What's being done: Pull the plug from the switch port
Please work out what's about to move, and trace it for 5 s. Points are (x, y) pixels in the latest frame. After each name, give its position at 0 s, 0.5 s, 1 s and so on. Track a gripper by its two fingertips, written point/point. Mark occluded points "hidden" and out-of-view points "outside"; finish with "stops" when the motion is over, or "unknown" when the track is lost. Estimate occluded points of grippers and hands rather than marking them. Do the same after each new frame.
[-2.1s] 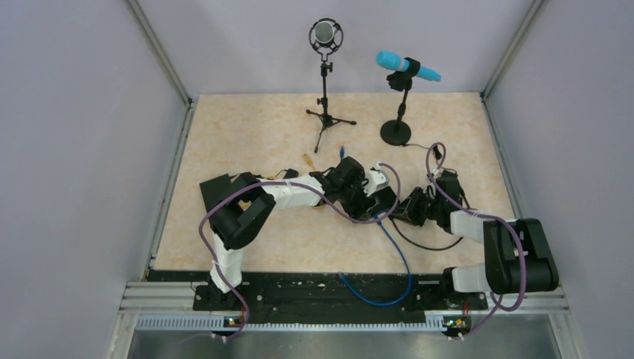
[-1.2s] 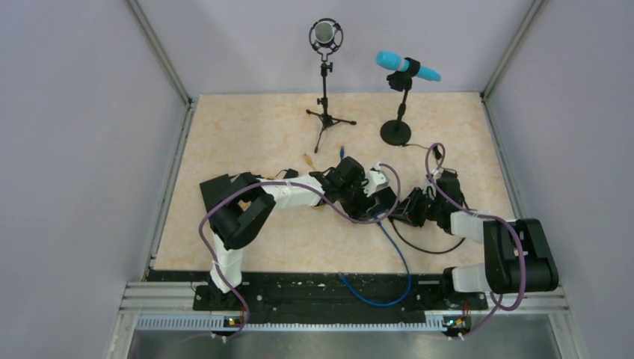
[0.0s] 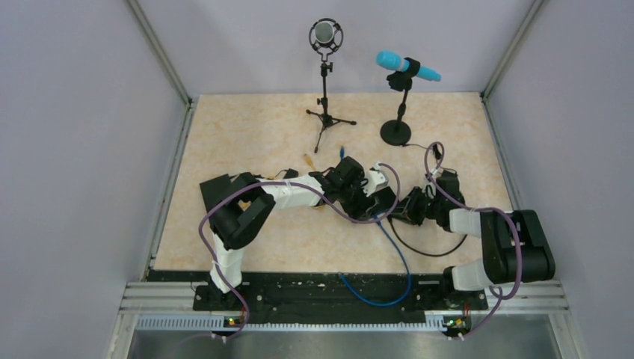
black ethernet cable: (436, 239) (440, 241) (445, 243) (445, 224) (442, 217) (440, 217) (440, 217) (444, 216) (448, 215) (452, 213) (456, 211)
robot's left gripper: (359, 204)/(368, 220) (358, 203)/(367, 219) (356, 202)/(365, 218) (353, 200)/(365, 220) (343, 200)/(357, 220) (340, 196)/(356, 216) (341, 197)/(356, 217) (341, 197)/(356, 217) (342, 198)/(356, 218) (350, 199)/(363, 219) (352, 200)/(363, 220)
robot's right gripper: (388, 212)/(390, 214) (390, 214)/(390, 214) (407, 211)/(407, 211) (433, 170)/(434, 171) (429, 159)/(434, 165) (418, 168)/(427, 176) (401, 200)/(409, 207) (401, 206)/(409, 212) (408, 193)/(416, 200) (390, 210)/(398, 217) (383, 210)/(389, 217)

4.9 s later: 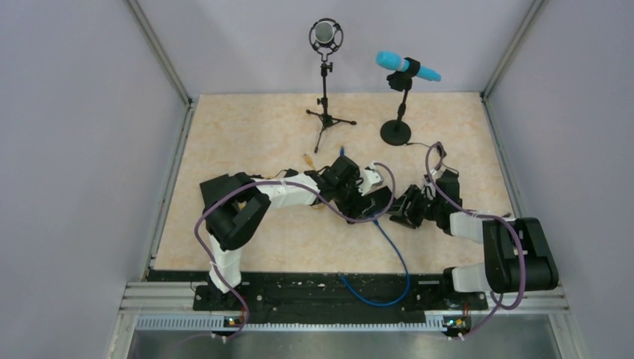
robot's right gripper: (383, 210)/(390, 217) (375, 212)/(379, 217) (372, 214)/(375, 218) (371, 213)/(374, 218) (370, 212)/(374, 218) (371, 215)/(374, 219) (372, 214)/(374, 218) (373, 216)/(374, 218) (375, 216)/(376, 218) (372, 213)/(374, 217) (370, 212)/(373, 216)

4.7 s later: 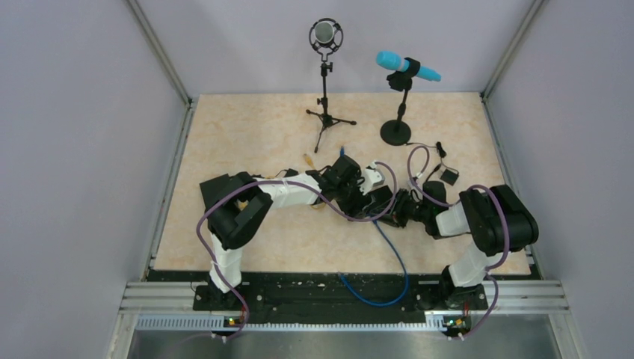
blue ethernet cable: (382, 272) (382, 272) (382, 272) (382, 272) (382, 274) (382, 276) (399, 254) (447, 192) (482, 204) (465, 218) (442, 220)
robot's left gripper: (354, 202)/(364, 218) (354, 202)/(363, 218) (354, 202)/(363, 218) (354, 202)/(363, 218) (354, 202)/(363, 218) (354, 202)/(363, 218) (354, 199)/(365, 220) (352, 182)/(367, 205) (342, 183)/(357, 206) (336, 185)/(352, 207) (327, 184)/(346, 204)
robot's right gripper: (371, 213)/(373, 216) (370, 212)/(373, 216) (371, 214)/(373, 216) (370, 213)/(373, 217) (371, 216)/(373, 217) (375, 219)/(376, 220) (414, 202)/(415, 203) (491, 131)/(493, 132) (547, 137)/(549, 138) (465, 168)/(466, 168) (438, 163)/(453, 166)

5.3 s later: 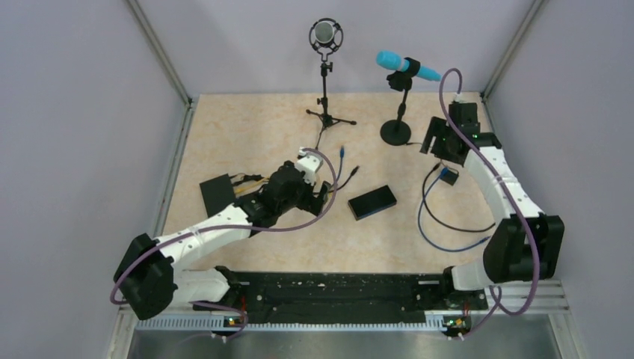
small black network switch: (372, 202) (372, 202) (380, 199) (397, 196) (414, 192) stops
black ethernet cable: (456, 211) (456, 211) (456, 211) (464, 208) (472, 204) stops
large black network switch: (220, 198) (220, 198) (220, 198) (220, 198) (220, 198) (220, 198) (220, 198) (221, 199) (222, 199) (237, 194) (254, 192)
bundle of yellow, blue and black cables: (300, 184) (300, 184) (300, 184) (300, 184) (300, 184) (300, 184) (300, 184) (300, 190) (299, 202) (305, 222) (313, 239)
black power adapter: hidden (290, 177) (290, 177) (290, 177) (290, 177) (290, 177) (290, 177) (291, 177) (292, 179) (303, 180) (314, 177)
robot's left gripper: (302, 184)/(326, 197) (253, 177)/(283, 176) (232, 186)/(262, 179) (222, 192)/(252, 183) (202, 210)/(227, 194) (196, 213)/(215, 190) (206, 233)/(219, 206) (219, 237)/(229, 211) (221, 226)/(237, 204) (232, 207)/(250, 191) (227, 200)/(247, 185)
robot's right gripper: (424, 150)/(445, 157) (336, 210)/(355, 208) (335, 206)/(353, 205) (366, 191)/(385, 189) (357, 190)/(376, 190) (323, 188)/(341, 185) (280, 166)/(298, 156) (273, 183)/(290, 171) (296, 210)/(312, 198) (298, 251)/(311, 239) (324, 231)/(345, 218)

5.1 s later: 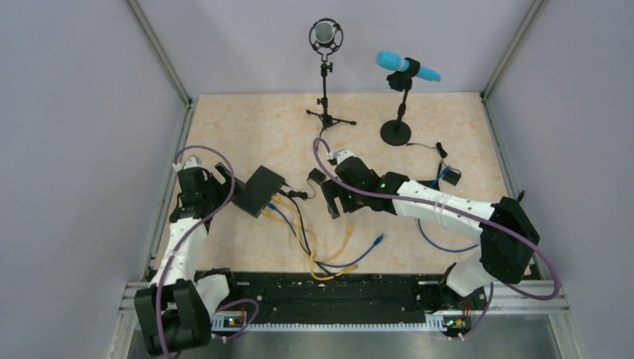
large black network switch: (259, 191) (259, 191) (258, 191) (278, 189) (298, 186) stops
robot's left gripper: (222, 200)/(242, 183) (240, 223)/(256, 204) (243, 212)/(255, 196) (253, 192)/(263, 183) (275, 191)/(287, 185) (261, 164)/(283, 163) (276, 165)/(289, 184) (283, 175)/(291, 195) stops
robot's right gripper: (330, 210)/(352, 199) (274, 183)/(292, 173) (272, 187)/(285, 182) (298, 204)/(302, 203) (324, 220)/(333, 219) (319, 199)/(330, 198) (330, 208)/(343, 208) (321, 205)/(333, 207) (312, 199)/(324, 201) (311, 193)/(321, 196) (310, 191)/(319, 195)

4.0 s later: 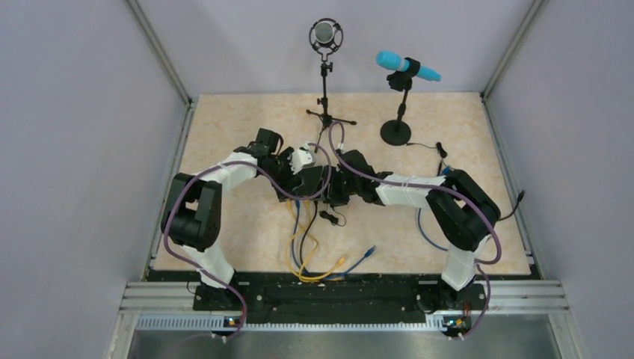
robot's right gripper: (312, 198)/(323, 200) (311, 193)/(321, 196) (310, 191)/(320, 194) (318, 191)/(327, 194) (335, 196)/(345, 198) (321, 196)/(330, 199) (322, 194)/(326, 196) (324, 193)/(327, 195) (324, 195)/(325, 195) stops

